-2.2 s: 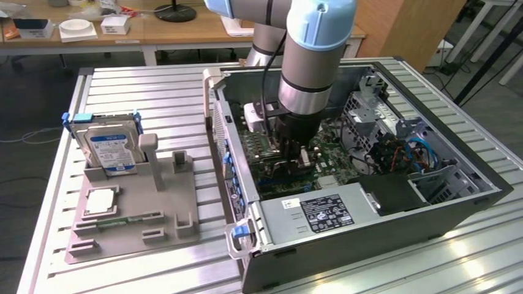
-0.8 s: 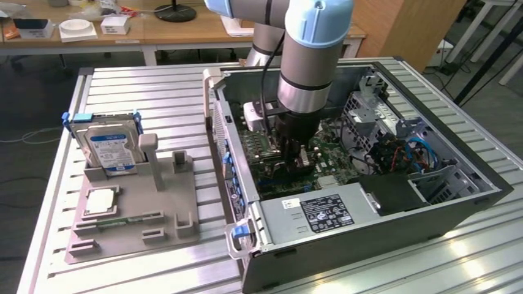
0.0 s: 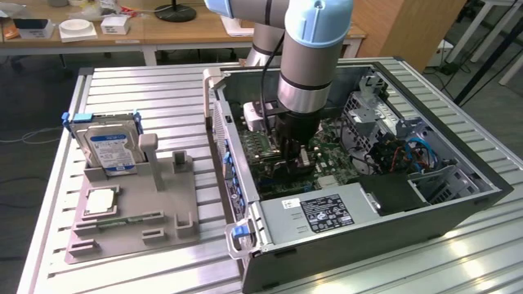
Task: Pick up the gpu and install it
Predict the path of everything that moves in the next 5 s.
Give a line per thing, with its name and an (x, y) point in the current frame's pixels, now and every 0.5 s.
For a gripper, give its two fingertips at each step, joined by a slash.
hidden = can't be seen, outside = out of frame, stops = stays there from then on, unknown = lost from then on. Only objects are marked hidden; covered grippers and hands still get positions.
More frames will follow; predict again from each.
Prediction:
gripper: (285, 168)/(288, 175) (283, 164)/(290, 178) (283, 164)/(290, 178) (283, 161)/(291, 180) (284, 156)/(292, 176) (286, 149)/(295, 169) (286, 148)/(295, 167) (287, 150)/(294, 165) (288, 154)/(292, 162) (290, 158)/(290, 158) (290, 158)/(290, 158)

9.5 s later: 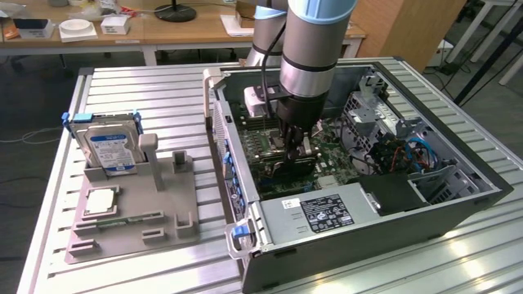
gripper: (288, 162)/(288, 162) (287, 162)/(288, 162) (286, 163)/(286, 163) (285, 164)/(285, 164) (285, 164)/(285, 164) (285, 162)/(285, 162) (286, 159)/(286, 159) (285, 159)/(285, 159) (282, 159)/(282, 159) (278, 159)/(278, 159) (275, 157)/(276, 157)

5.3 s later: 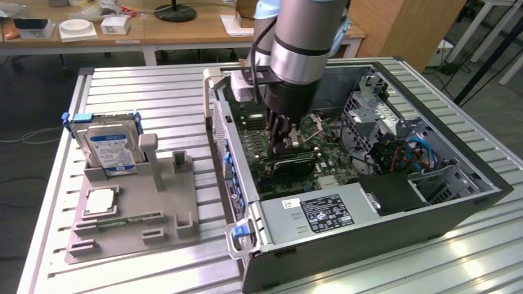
gripper: (273, 157)/(273, 157) (268, 158)/(268, 158) (263, 158)/(263, 158) (258, 157)/(258, 157) (254, 156)/(254, 156) (251, 156)/(251, 156) (247, 156)/(247, 156) (246, 156)/(246, 156) (250, 156)/(250, 156) (257, 155)/(258, 156) (265, 155)/(265, 155)

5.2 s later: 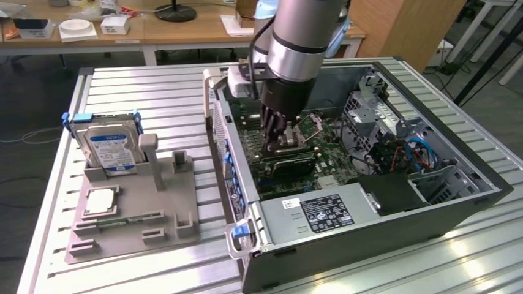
gripper: (268, 155)/(268, 155) (274, 155)/(274, 156) (278, 157)/(278, 157) (281, 157)/(281, 158) (283, 157)/(283, 157) (284, 158)/(285, 158) stops

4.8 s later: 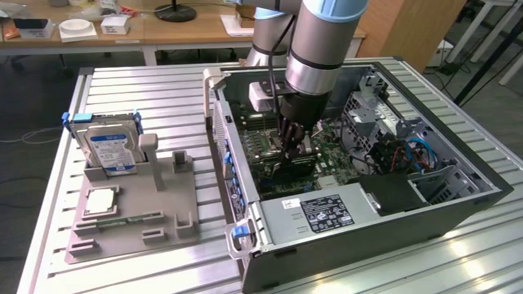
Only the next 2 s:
gripper: (284, 162)/(284, 162) (285, 161)/(285, 161) (286, 155)/(286, 155) (288, 148)/(288, 149) (289, 145)/(289, 145)

